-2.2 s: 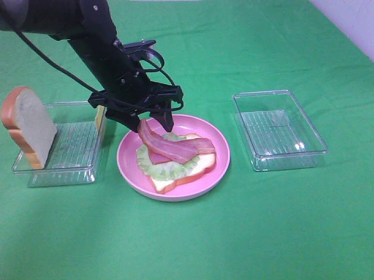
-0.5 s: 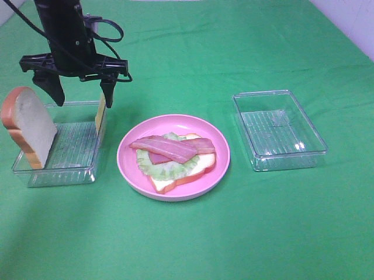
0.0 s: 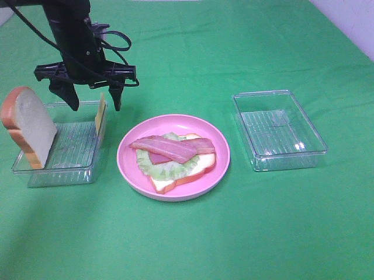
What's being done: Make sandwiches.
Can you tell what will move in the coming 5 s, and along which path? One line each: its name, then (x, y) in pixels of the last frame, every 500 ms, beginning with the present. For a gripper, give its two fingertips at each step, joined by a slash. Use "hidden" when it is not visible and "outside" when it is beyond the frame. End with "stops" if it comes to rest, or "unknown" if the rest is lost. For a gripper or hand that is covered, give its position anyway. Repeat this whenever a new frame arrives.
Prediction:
yellow cheese slice: (101, 119) (101, 119) (99, 119) (100, 108) (136, 84) (190, 95) (194, 130) (180, 146) (176, 150) stops
black gripper: (75, 110)/(117, 110) (79, 118)/(115, 118) (93, 119)/(102, 119) (98, 108)/(102, 108) (132, 82)/(136, 82) (186, 92)/(190, 90) (187, 125)/(191, 123) (163, 139)/(170, 139) (135, 112)/(170, 119) (117, 49)/(159, 57) (45, 12)/(95, 13)

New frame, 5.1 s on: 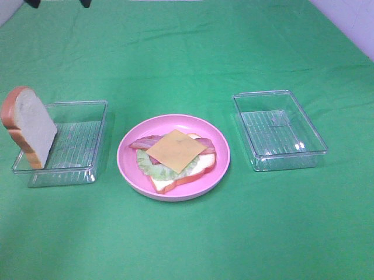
white bread slice: (29, 127) (29, 127) (29, 127) (29, 127) (30, 125) (33, 112) (89, 116) (146, 120) (187, 125) (186, 131) (179, 137)
black gripper: (36, 8)/(87, 8) (2, 59)/(14, 57) (0, 111)/(26, 109) (1, 124)/(38, 122) (8, 119)/(27, 119) (10, 107)/(30, 106) (67, 113)/(86, 110) (124, 119)/(142, 115) (165, 125)/(183, 120) (163, 131)/(180, 126) (147, 141)/(180, 129)

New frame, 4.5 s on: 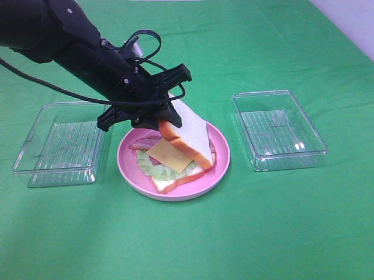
white bread slice: (186, 131) (178, 138) (171, 143) stops
black gripper: (162, 132)/(179, 127) (145, 141)/(180, 129) (119, 133)/(166, 127) outside outside outside outside outside outside outside outside

